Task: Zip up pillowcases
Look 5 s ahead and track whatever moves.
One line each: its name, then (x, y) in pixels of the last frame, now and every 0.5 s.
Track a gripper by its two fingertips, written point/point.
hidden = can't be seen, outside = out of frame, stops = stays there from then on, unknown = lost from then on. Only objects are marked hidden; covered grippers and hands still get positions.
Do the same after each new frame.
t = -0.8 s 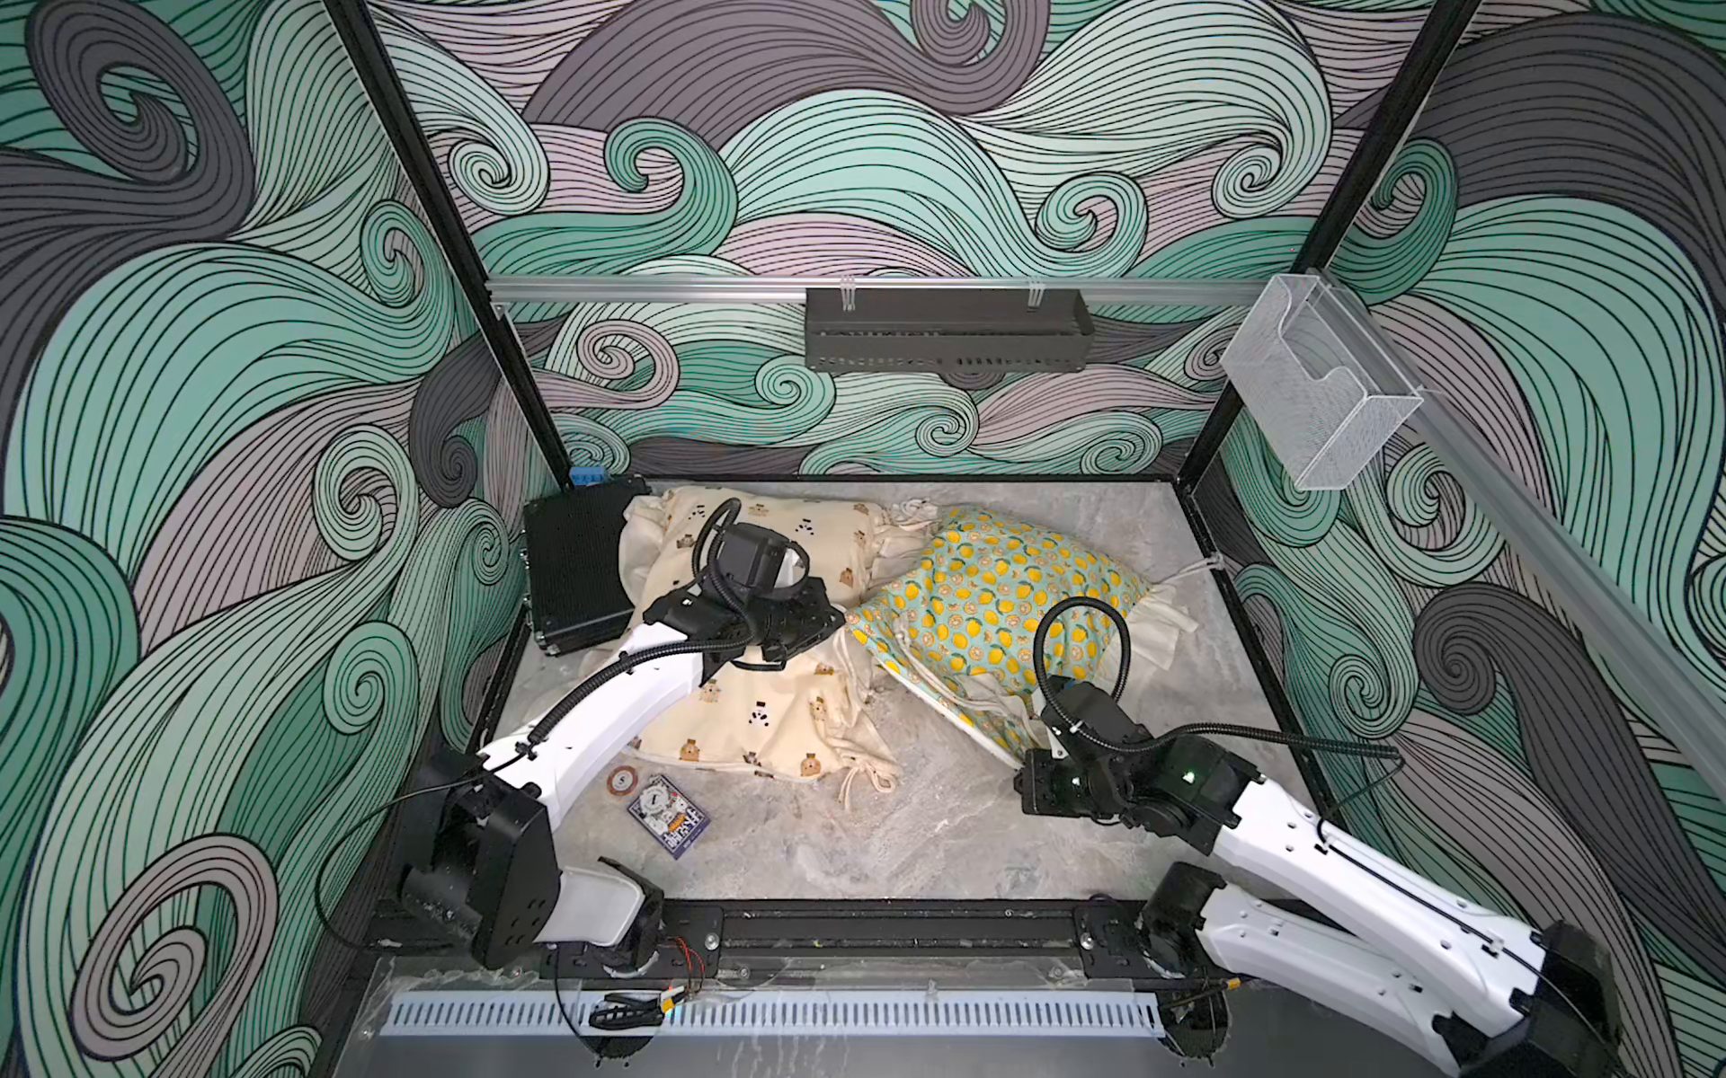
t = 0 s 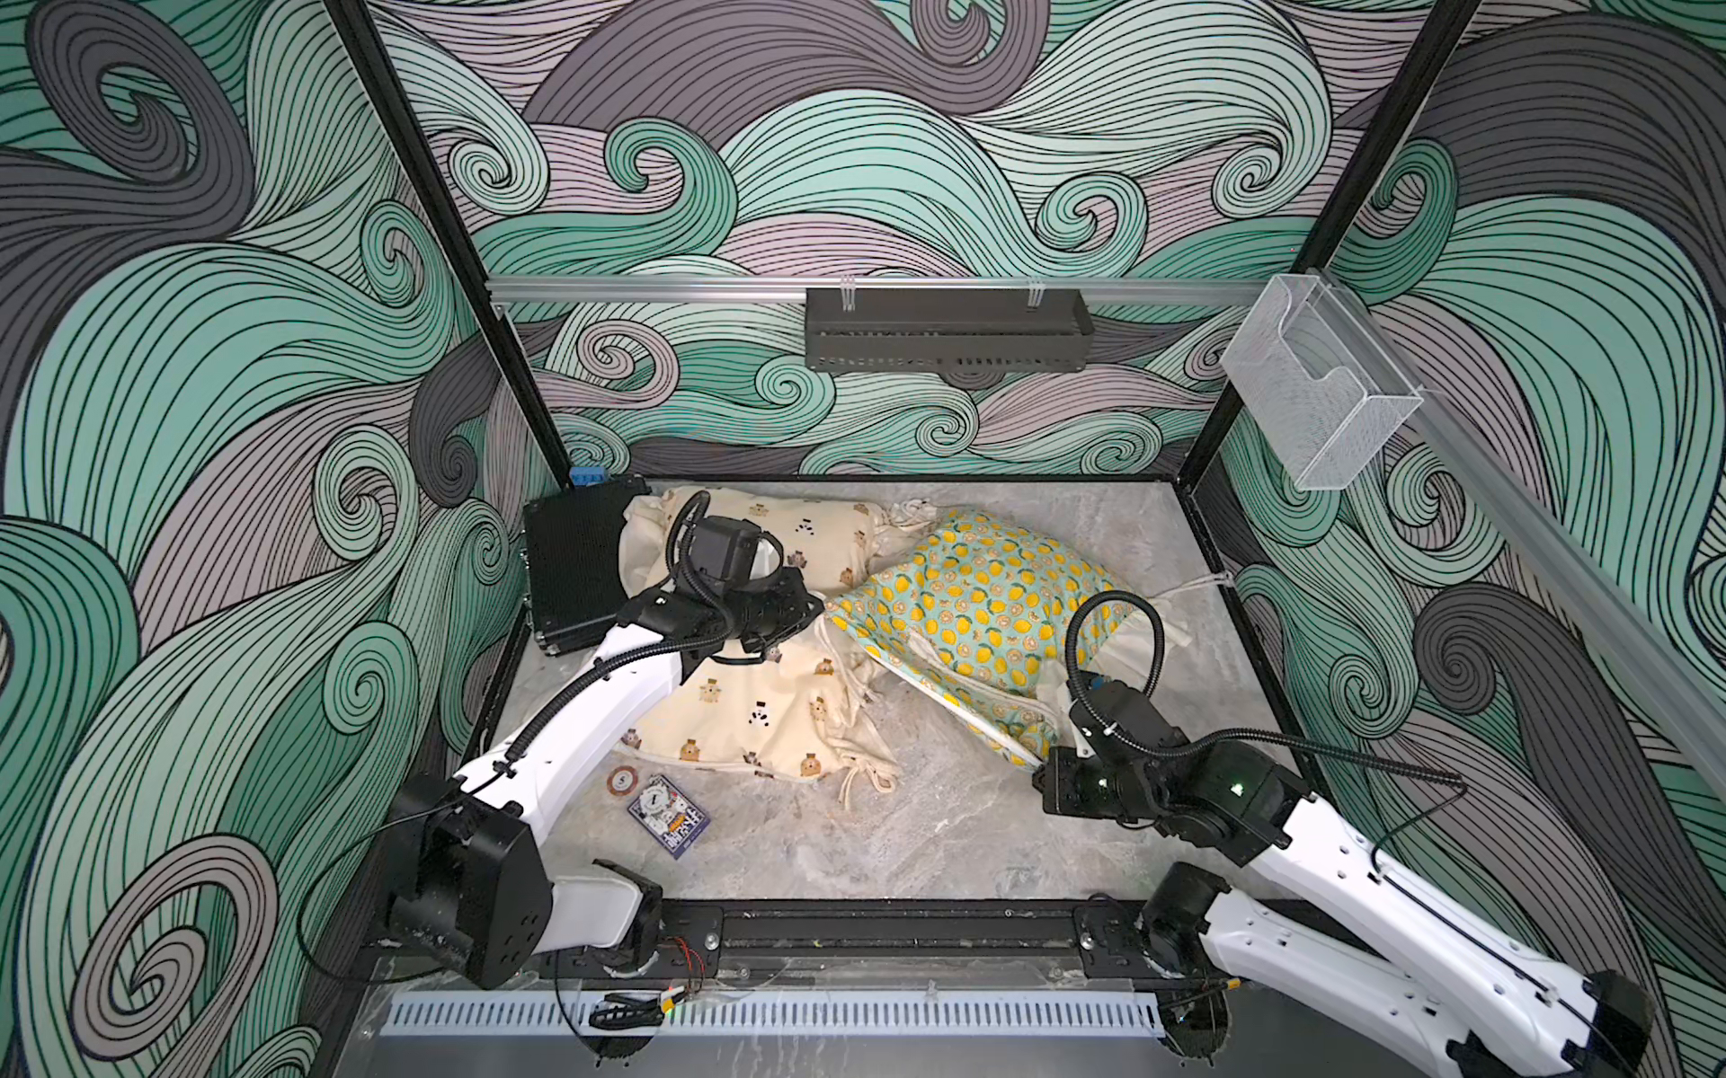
lemon-print pillow: (987, 623) (980, 625) (979, 625) (969, 641) (964, 647) (965, 647) (978, 641) (1025, 619) (1057, 609) (1055, 617) (1048, 620)
robot's left gripper: (817, 607)/(819, 606) (811, 604)/(813, 603) (810, 610)/(813, 608) (808, 625)/(810, 624) (813, 632)/(815, 631) (821, 639)/(823, 638) (834, 649)/(837, 648) (898, 652)/(900, 651) (987, 700)/(989, 700) (989, 716)/(1007, 718) (911, 694)/(945, 698)
robot's right gripper: (1037, 781)/(1039, 781) (1053, 788)/(1055, 789) (1054, 789)/(1064, 791) (1042, 738)/(1103, 754) (1017, 711)/(1070, 749) (1005, 690)/(1041, 720) (1030, 690)/(1036, 695) (1101, 612)/(1103, 614) (1141, 576)/(1146, 581) (1141, 562)/(1175, 594) (1070, 635)/(1114, 664)

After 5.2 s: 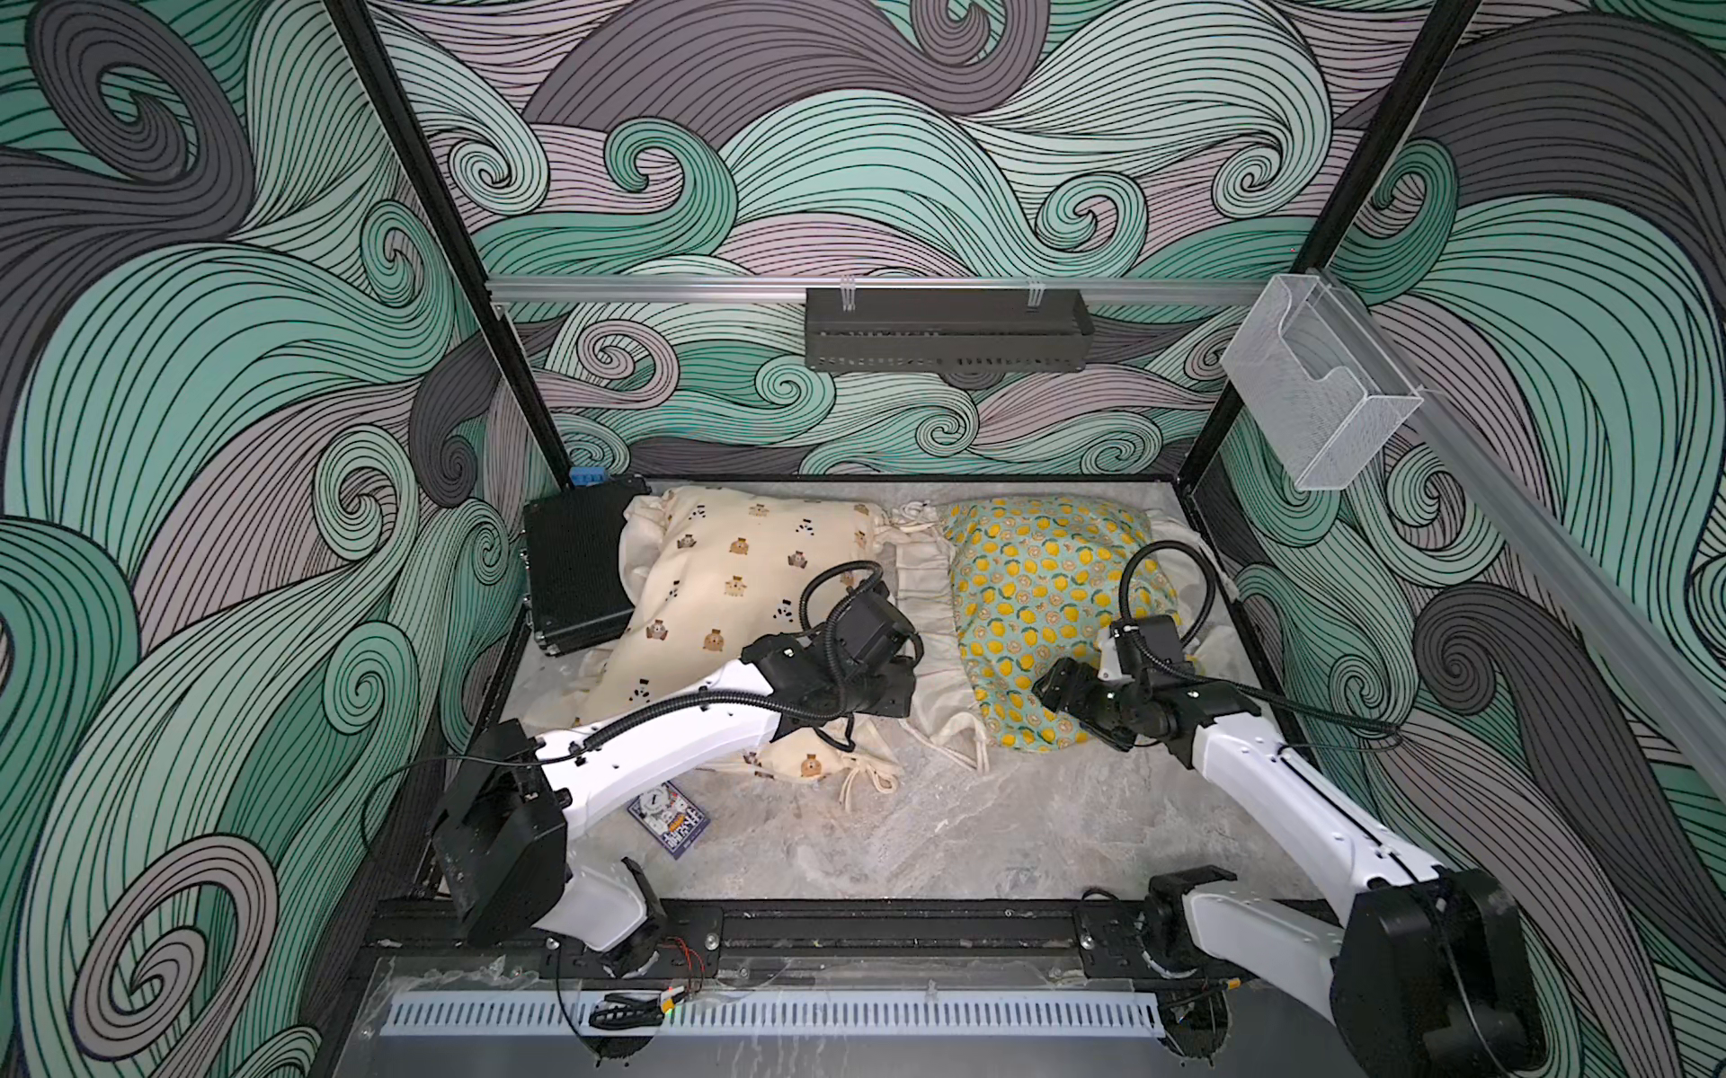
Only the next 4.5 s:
robot's left gripper: (875, 680)/(914, 685) (831, 668)/(878, 672) (782, 642)/(832, 638) (641, 576)/(714, 550) (568, 624)/(637, 600) (613, 619)/(680, 609) (608, 619)/(674, 606) (630, 582)/(692, 575) (624, 630)/(689, 621) unknown
robot's right gripper: (1035, 688)/(1080, 715) (1043, 685)/(1092, 713) (1073, 664)/(1125, 695) (1121, 595)/(1186, 629) (1133, 622)/(1201, 648) (1083, 624)/(1148, 631) (1070, 618)/(1134, 620) stops

